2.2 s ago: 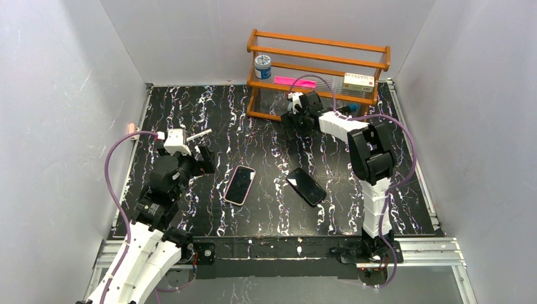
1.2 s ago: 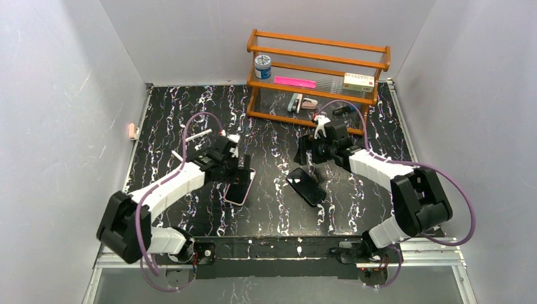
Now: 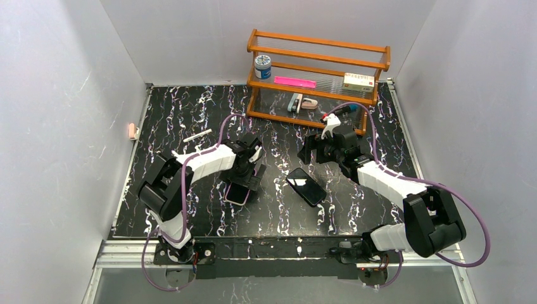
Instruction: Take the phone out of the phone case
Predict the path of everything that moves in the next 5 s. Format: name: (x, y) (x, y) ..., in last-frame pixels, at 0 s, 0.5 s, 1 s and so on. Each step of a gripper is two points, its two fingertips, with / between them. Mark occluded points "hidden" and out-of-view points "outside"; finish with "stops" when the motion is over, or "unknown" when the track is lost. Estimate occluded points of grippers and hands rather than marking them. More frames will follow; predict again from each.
pink phone case: (241, 186) (243, 186) (247, 182) (251, 173) (255, 167) (257, 165) (262, 160) (273, 154) (278, 148) (276, 142) (272, 140)
dark phone with purple edge: (241, 186) (243, 186) (247, 182) (251, 173) (255, 167) (257, 165) (262, 160) (273, 154) (278, 148) (276, 142) (272, 140)
left gripper: (250, 188)/(264, 167) (250, 188)/(265, 167) (250, 186)/(266, 167) (251, 184)/(261, 169) (254, 182)/(256, 169) (255, 177)/(255, 165) (257, 170)/(257, 159) (261, 165)/(261, 147) (263, 159)/(266, 138) (267, 145)/(271, 136) (266, 141)/(270, 135)
right gripper: (302, 162)/(308, 137) (301, 163)/(307, 138) (300, 162)/(307, 137) (291, 161)/(298, 134) (281, 162)/(284, 135) (280, 166)/(278, 140) (282, 165)/(280, 147) (283, 160)/(286, 151) (283, 156)/(287, 151) (281, 151)/(285, 146) (278, 148)/(282, 144)

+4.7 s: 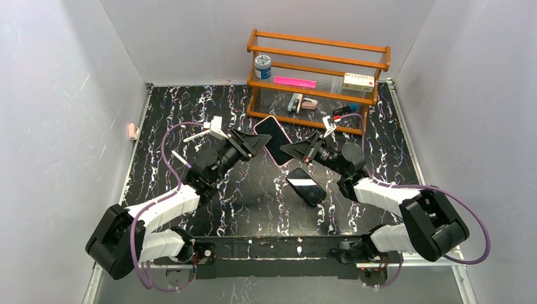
pink phone case: (274, 141) (269, 140) (264, 137) (258, 133) (257, 132) (258, 132) (258, 132) (255, 131) (250, 129) (249, 134) (251, 139)
dark phone with purple edge: (274, 141) (269, 140) (264, 137) (258, 133) (257, 132) (258, 132) (258, 132) (255, 131) (250, 129) (249, 134) (251, 139)
left gripper: (267, 141)/(271, 135) (265, 140)/(270, 135) (261, 139)/(265, 133) (254, 135)/(257, 129) (253, 134)/(256, 128) (253, 134)/(256, 128) (253, 133)/(256, 127) (250, 131)/(254, 126) (246, 129)/(250, 124) (248, 133)/(251, 129) (250, 139)/(253, 135)
right gripper: (280, 149)/(284, 145) (276, 148)/(280, 143) (272, 148)/(277, 143) (276, 156)/(280, 149) (273, 156)/(277, 149) (269, 155)/(274, 149) (265, 156)/(271, 149) (262, 157)/(269, 149) (266, 165)/(272, 151) (267, 169)/(271, 153) (263, 170)/(267, 155)

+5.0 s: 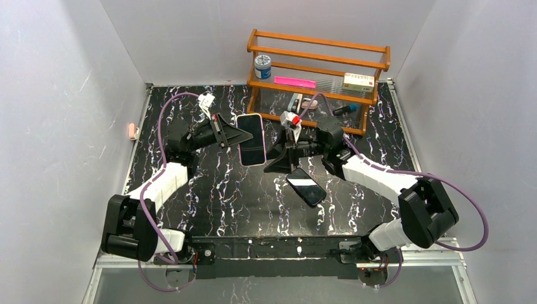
pink phone case: (251, 139) (252, 140) (252, 139) (252, 136) (252, 134) (254, 138) (255, 138) (262, 143) (268, 148) stops
dark phone with purple edge: (251, 139) (252, 140) (252, 139) (252, 136) (252, 134) (254, 138) (255, 138) (262, 143) (268, 148) stops
left gripper: (250, 139)/(253, 135) (251, 140)/(254, 136) (251, 138)/(254, 134) (251, 135)/(255, 131) (249, 134)/(254, 129) (253, 137)/(256, 133) (255, 138)/(259, 134) (260, 146)/(262, 139) (265, 154)/(266, 144) (269, 159)/(268, 146) (272, 160)/(272, 148)
right gripper: (263, 170)/(267, 155) (262, 169)/(266, 158) (261, 167)/(265, 157) (260, 163)/(265, 153) (261, 161)/(267, 151) (269, 151)/(270, 142) (271, 149)/(272, 142) (275, 153)/(276, 146) (280, 156)/(281, 150) stops

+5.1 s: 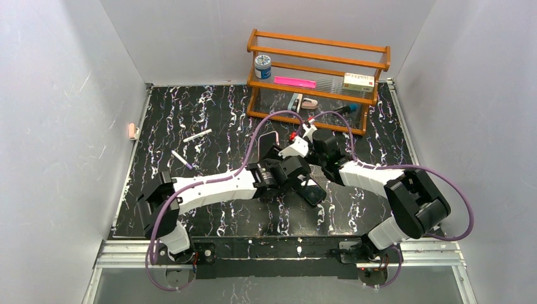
pink phone case: (268, 151) (268, 153) (267, 154) (271, 151) (283, 147) (287, 147) (290, 148) (290, 150) (289, 150) (289, 148) (282, 147)
dark phone with purple edge: (268, 151) (268, 153) (266, 155) (269, 161) (259, 158) (251, 155) stops
left gripper: (272, 160)/(273, 148) (272, 166)/(276, 154) (270, 171)/(276, 161) (271, 177)/(277, 170) (260, 172)/(265, 164) (256, 167)/(262, 158) (252, 165)/(258, 156) (252, 165)/(257, 155) (255, 170)/(254, 150) (260, 174)/(256, 149) (251, 164)/(253, 138)
right gripper: (279, 158)/(280, 152) (279, 159)/(280, 153) (276, 160)/(278, 154) (280, 158)/(282, 151) (292, 155)/(295, 149) (296, 155)/(298, 149) (297, 156)/(299, 150) (297, 157)/(300, 151) (295, 158)/(297, 152) (292, 157)/(294, 151) (285, 155)/(287, 149)

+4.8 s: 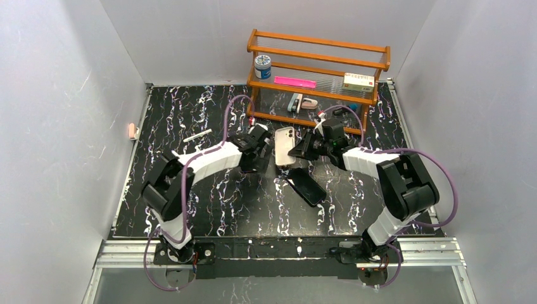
pink phone case: (284, 146) (276, 148) (269, 150) stops
phone in black case: (306, 186) (306, 186) (306, 186) (306, 186) (306, 186) (306, 186) (306, 186) (305, 187) (302, 189) (294, 190) (280, 191)
left gripper: (261, 171)/(266, 147) (231, 151)/(229, 121) (225, 156)/(223, 126) (224, 157)/(222, 127) (223, 158)/(220, 128) (221, 160)/(218, 129) (221, 160)/(218, 130) (222, 161)/(219, 130) (222, 161)/(220, 130) (231, 167)/(227, 136) (241, 175)/(235, 147)
right gripper: (288, 155)/(290, 149) (279, 155)/(282, 150) (272, 157)/(275, 152) (268, 156)/(276, 144) (276, 156)/(285, 134) (295, 172)/(297, 144) (303, 188)/(299, 160) (300, 196)/(292, 169) (294, 199)/(283, 174) (290, 202)/(277, 178) (284, 204)/(270, 181)

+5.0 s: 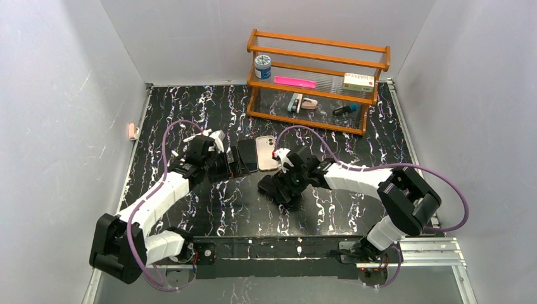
phone in black case: (279, 191) (270, 193) (263, 194) (263, 185) (263, 173) (260, 159) (260, 152) (263, 152) (267, 156) (270, 163) (267, 168)
left gripper: (241, 175)/(235, 147) (245, 185)/(240, 161) (248, 190)/(244, 173) (249, 183)/(250, 172) (248, 172)/(251, 166) (241, 161)/(245, 155) (239, 155)/(244, 149) (240, 155)/(245, 147) (243, 153)/(252, 141) (258, 155)/(255, 135) (270, 162)/(253, 141)
right gripper: (284, 204)/(270, 181) (281, 204)/(270, 181) (279, 204)/(269, 180) (281, 199)/(274, 175) (284, 189)/(283, 164) (286, 177)/(281, 159) (282, 166)/(276, 154) (279, 158)/(274, 151) (281, 156)/(279, 151) (281, 158)/(281, 153) (277, 162)/(279, 156)

